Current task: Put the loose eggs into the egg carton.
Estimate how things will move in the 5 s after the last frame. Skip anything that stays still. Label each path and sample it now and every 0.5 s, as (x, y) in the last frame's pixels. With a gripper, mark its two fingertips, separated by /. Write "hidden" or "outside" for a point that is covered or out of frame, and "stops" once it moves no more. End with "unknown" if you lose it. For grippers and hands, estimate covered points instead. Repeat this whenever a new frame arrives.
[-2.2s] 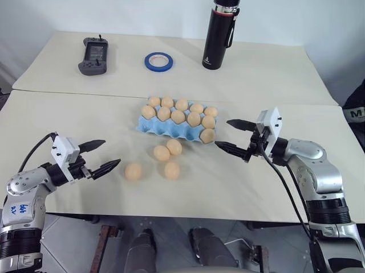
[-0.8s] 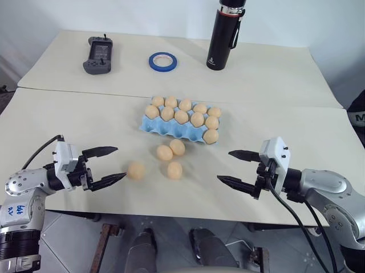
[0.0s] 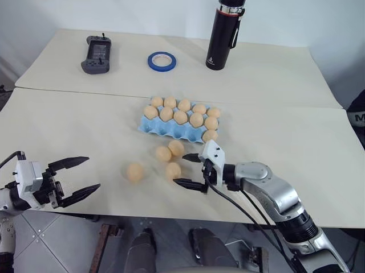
brown egg: (173, 171) (174, 170) (180, 153) (190, 124) (192, 123) (192, 130) (191, 132) (193, 133) (196, 134) stops
brown egg: (135, 172) (135, 172) (134, 172) (134, 172) (133, 172) (133, 171) (133, 172) (135, 173) (137, 173) (141, 167) (155, 168)
brown egg: (176, 148) (176, 148) (175, 148) (175, 148) (174, 147) (174, 147) (174, 147) (176, 149) (179, 150) (180, 150) (183, 149)
left gripper: (90, 158)/(101, 184) (88, 157)/(101, 183) (89, 151)/(102, 177) (92, 147)/(105, 173) (92, 143)/(105, 169) (88, 139)/(103, 164) (71, 150)/(92, 171) (67, 167)/(91, 186) (106, 161)/(126, 181) (132, 162)/(144, 173) (136, 162)/(140, 164)
right gripper: (182, 157)/(173, 180) (175, 160)/(166, 181) (182, 145)/(172, 162) (192, 118)/(180, 132) (194, 113)/(182, 129) (197, 106)/(184, 128) (213, 110)/(206, 136) (233, 133)/(233, 159) (235, 137)/(235, 162) stops

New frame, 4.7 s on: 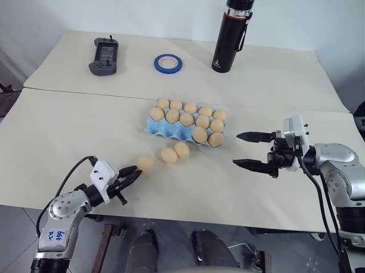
brown egg: (145, 163) (162, 172) (152, 169) (150, 182) (138, 199) (120, 205) (106, 205) (106, 209) (106, 205) (114, 180) (124, 150)
brown egg: (169, 155) (168, 156) (170, 155) (169, 156) (168, 156) (171, 156) (171, 157) (172, 159) (170, 159) (171, 160) (173, 161)
brown egg: (182, 150) (184, 148) (184, 150) (183, 151) (183, 151) (185, 151) (185, 152) (185, 154) (184, 154) (185, 155) (187, 156)
left gripper: (137, 167)/(143, 171) (136, 158)/(138, 160) (133, 164)/(147, 183) (137, 151)/(154, 170) (132, 145)/(151, 164) (114, 170)/(135, 191) (110, 184)/(129, 196) (113, 185)/(118, 188) (110, 182)/(112, 183) (107, 164)/(109, 165) (106, 143)/(107, 144)
right gripper: (236, 136)/(233, 161) (237, 135)/(233, 160) (239, 137)/(234, 162) (238, 136)/(233, 161) (238, 136)/(233, 160) (237, 137)/(232, 161) (234, 134)/(231, 159) (234, 134)/(231, 158) (234, 132)/(231, 156) (233, 132)/(229, 156) (232, 132)/(228, 155)

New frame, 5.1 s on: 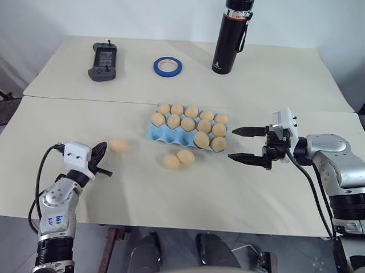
brown egg: (119, 146) (129, 154) (102, 163) (112, 153) (123, 143) (123, 139) (121, 136) (124, 110) (174, 123) (183, 134) (184, 135)
left gripper: (106, 142)/(107, 143) (76, 121)/(104, 131) (99, 145)/(124, 155) (99, 137)/(124, 146) (99, 129)/(124, 136) (110, 126)/(129, 134) (119, 125)/(133, 132) (129, 99)/(141, 107) (183, 114)/(190, 126) (190, 114)/(201, 134) (155, 124)/(170, 143)
right gripper: (232, 132)/(228, 155) (231, 131)/(227, 155) (232, 133)/(227, 156) (231, 133)/(227, 156) (231, 133)/(226, 156) (231, 132)/(226, 156) (231, 132)/(226, 155) (232, 130)/(226, 154) (236, 132)/(228, 156) (240, 134)/(231, 158) (239, 132)/(231, 155)

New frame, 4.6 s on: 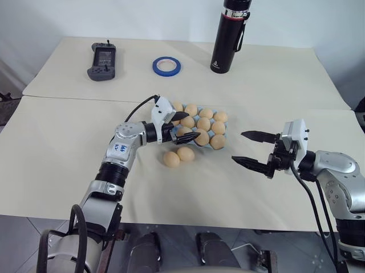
brown egg: (172, 159) (171, 159) (171, 160) (171, 161) (170, 161) (167, 160) (163, 143) (167, 127) (169, 133) stops
left gripper: (189, 114)/(200, 134) (147, 127)/(162, 145) (112, 141)/(130, 158) (120, 154)/(136, 175) (164, 143)/(177, 163) (169, 149)/(178, 162) (166, 134)/(175, 144) (167, 115)/(180, 125) (156, 124)/(174, 140) (136, 143)/(152, 163) (129, 156)/(143, 178)

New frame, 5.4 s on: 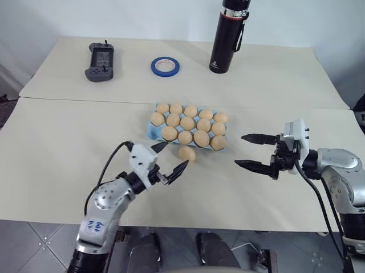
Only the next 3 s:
brown egg: (201, 139) (204, 138) (206, 138) stops
brown egg: (185, 137) (189, 136) (191, 136) stops
brown egg: (169, 134) (172, 134) (175, 134) stops
brown egg: (187, 154) (189, 154) (190, 155) (193, 160) (188, 156) (153, 126) (163, 133)
left gripper: (168, 143)/(189, 160) (181, 138)/(202, 151) (184, 140)/(208, 158) (185, 151)/(203, 162) (182, 147)/(199, 156) (149, 118)/(165, 123) (153, 118)/(175, 130)

